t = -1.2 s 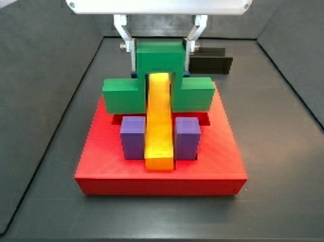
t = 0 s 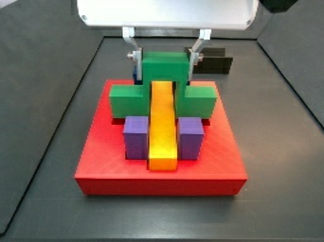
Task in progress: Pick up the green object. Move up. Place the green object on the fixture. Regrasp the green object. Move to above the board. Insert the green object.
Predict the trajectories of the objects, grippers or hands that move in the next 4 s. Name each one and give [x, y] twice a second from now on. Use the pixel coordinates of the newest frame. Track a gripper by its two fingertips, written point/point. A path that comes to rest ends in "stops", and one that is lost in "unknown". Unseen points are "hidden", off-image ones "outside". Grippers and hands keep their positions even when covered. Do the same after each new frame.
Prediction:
green arch-shaped block: [164, 88] [163, 91] [164, 93] [163, 94] [161, 94] [164, 95] [164, 93] [163, 102] [163, 108]
gripper: [177, 76]/[152, 76] [176, 80]/[150, 80] [179, 85]/[154, 84] [179, 83]/[154, 83] [174, 84]/[149, 83] [179, 84]/[153, 83] [178, 81]/[153, 80] [174, 96]/[151, 95] [174, 110]/[151, 110]

